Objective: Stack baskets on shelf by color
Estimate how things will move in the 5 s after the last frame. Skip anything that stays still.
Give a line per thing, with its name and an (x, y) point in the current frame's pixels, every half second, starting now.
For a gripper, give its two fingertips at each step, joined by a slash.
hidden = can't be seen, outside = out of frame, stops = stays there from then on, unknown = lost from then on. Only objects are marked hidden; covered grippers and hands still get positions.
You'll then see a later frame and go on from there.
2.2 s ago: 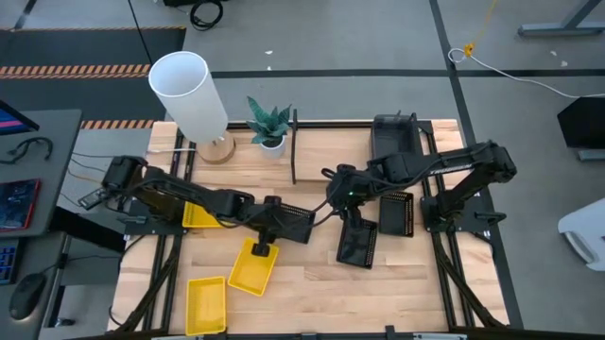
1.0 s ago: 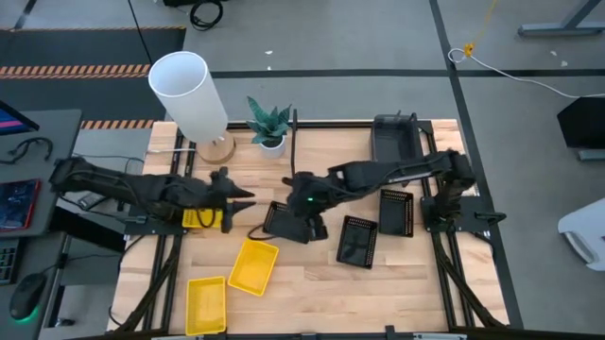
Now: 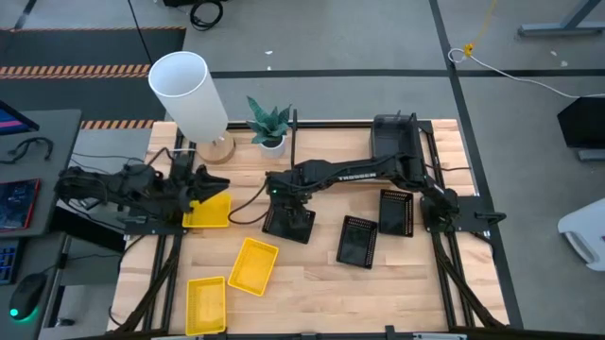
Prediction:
black plastic basket: (289, 223) (289, 223) (293, 222) (313, 221) (350, 228) (353, 234) (350, 243) (351, 244) stops
robot's left gripper: (230, 181)/(228, 185) (207, 159)/(203, 165) (209, 160)/(205, 166) (212, 159)/(208, 163) (219, 159)/(216, 164) (220, 159)/(216, 164) stops
robot's right gripper: (291, 213)/(289, 201) (295, 216)/(296, 205) (299, 215)/(299, 213) (309, 209)/(309, 209) (344, 229)/(344, 229) (347, 230)/(347, 230) (347, 239)/(339, 235) (356, 231)/(347, 221) (366, 227)/(364, 216) (394, 236)/(393, 223) (393, 241)/(392, 227)

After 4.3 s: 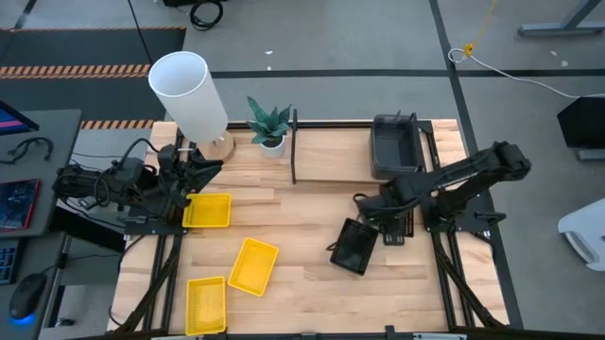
black plastic basket: (354, 246) (354, 246) (354, 246) (354, 246) (351, 245) (351, 245) (351, 243) (351, 241) (352, 239) (353, 234) (355, 229)
black plastic basket: (354, 247) (354, 247) (354, 247) (354, 247) (351, 245) (351, 245) (351, 243) (351, 241) (352, 239) (353, 234) (355, 229)
black plastic basket: (396, 213) (398, 217) (399, 221) (401, 225) (392, 232) (368, 235) (360, 236) (356, 236) (353, 237) (354, 233) (355, 228)
robot's right gripper: (386, 229)/(385, 218) (394, 245)/(392, 231) (387, 237)/(387, 227) (393, 250)/(393, 249) (387, 257)/(387, 257) (361, 254)/(361, 254) (351, 261)/(351, 260) (344, 258)/(345, 249) (343, 255)/(345, 245) (342, 261)/(344, 242) (344, 256)/(344, 244)

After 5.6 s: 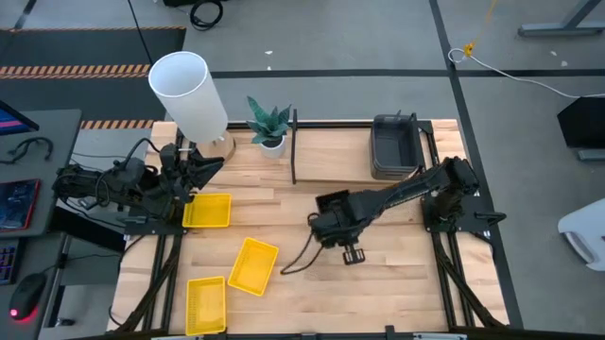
black plastic basket: (338, 216) (333, 192) (343, 168) (352, 152) stops
black plastic basket: (338, 216) (333, 192) (343, 168) (352, 153) stops
black plastic basket: (338, 215) (333, 191) (343, 167) (352, 151) stops
robot's left gripper: (224, 159)/(222, 164) (224, 159)/(222, 163) (223, 158)/(222, 162) (223, 156)/(222, 160) (223, 156)/(221, 160) (228, 163)/(227, 166) (243, 205)/(245, 207) (237, 239)/(239, 242) (214, 264)/(217, 275) (204, 275)/(208, 288) (206, 280)/(209, 288)
robot's right gripper: (343, 240)/(342, 239) (335, 217)/(335, 216) (338, 187)/(338, 186) (349, 172)/(350, 171) (355, 175)/(355, 170) (351, 174)/(352, 162) (322, 169)/(323, 155) (316, 175)/(317, 160) (311, 172)/(312, 156) (313, 174)/(314, 159) (315, 179)/(316, 164)

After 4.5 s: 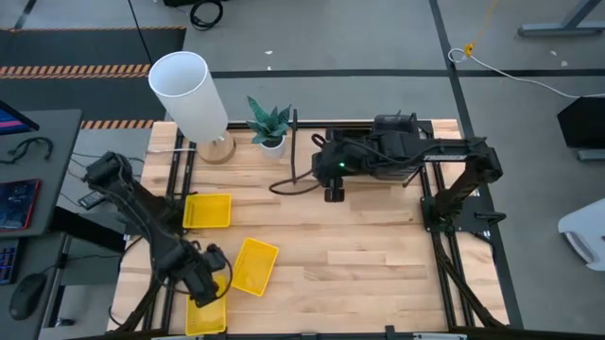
yellow plastic basket: (206, 305) (208, 308) (210, 310) (218, 299) (233, 282) (248, 264) (253, 266) (257, 263) (256, 268) stops
robot's left gripper: (204, 275)/(208, 288) (206, 280)/(209, 288) (208, 287)/(208, 288) (227, 261)/(227, 261) (254, 228)/(254, 229) (259, 241)/(259, 242) (263, 241)/(262, 250) (265, 233)/(264, 240) (264, 248)/(264, 249) (265, 244)/(265, 248) (268, 238)/(268, 249)

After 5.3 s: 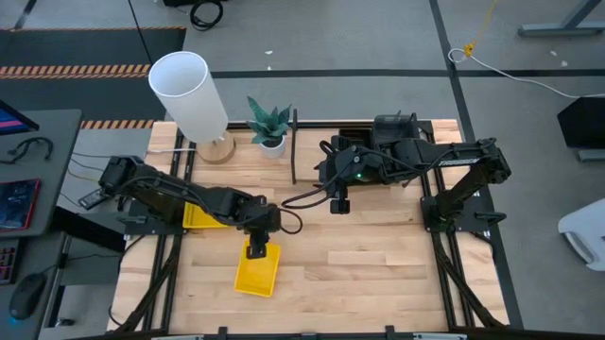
yellow plastic basket: (207, 211) (207, 211) (207, 211) (207, 211) (208, 211) (219, 214) (239, 226) (251, 255) (257, 270) (261, 268) (261, 266)
robot's left gripper: (269, 231)/(269, 240) (268, 237)/(268, 242) (249, 222)/(249, 223) (218, 207)/(226, 208) (226, 208)/(238, 210) (239, 221)/(242, 222) (253, 235)/(253, 236) (250, 289)/(250, 290) (257, 297)/(257, 297) (264, 287)/(265, 293) (253, 277)/(255, 289)
robot's right gripper: (314, 185)/(315, 170) (314, 185)/(315, 169) (313, 185)/(314, 169) (311, 185)/(311, 170) (311, 185)/(311, 170) (311, 186)/(311, 170) (311, 185)/(311, 169) (310, 171)/(311, 156) (306, 171)/(306, 156) stops

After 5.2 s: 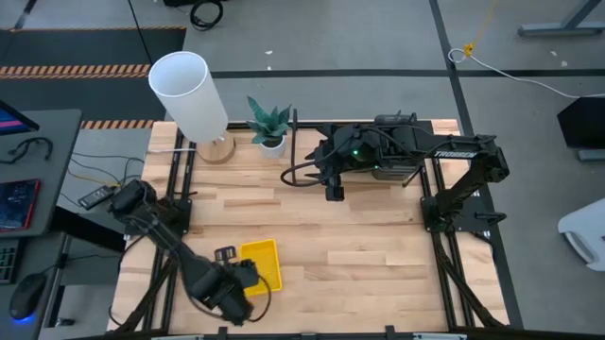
yellow plastic basket: (261, 267) (261, 267) (299, 249) (308, 245) stops
yellow plastic basket: (261, 267) (261, 267) (299, 249) (308, 245) stops
yellow plastic basket: (261, 266) (261, 266) (299, 248) (308, 244) stops
robot's left gripper: (239, 278)/(241, 287) (236, 277)/(237, 280) (278, 250)/(278, 250) (308, 206)/(308, 206) (311, 207)/(311, 207) (299, 214)/(299, 215) (276, 223)/(276, 223) (259, 228)/(259, 229) (244, 201)/(244, 201) (244, 195)/(244, 196) (243, 195)/(244, 196)
robot's right gripper: (306, 175)/(305, 159) (304, 176)/(304, 160) (307, 186)/(306, 170) (327, 183)/(327, 168) (330, 178)/(331, 164) (322, 200)/(325, 187) (309, 238)/(312, 226) (297, 265)/(299, 251) (287, 270)/(290, 252) (295, 275)/(297, 256) (303, 269)/(303, 262)

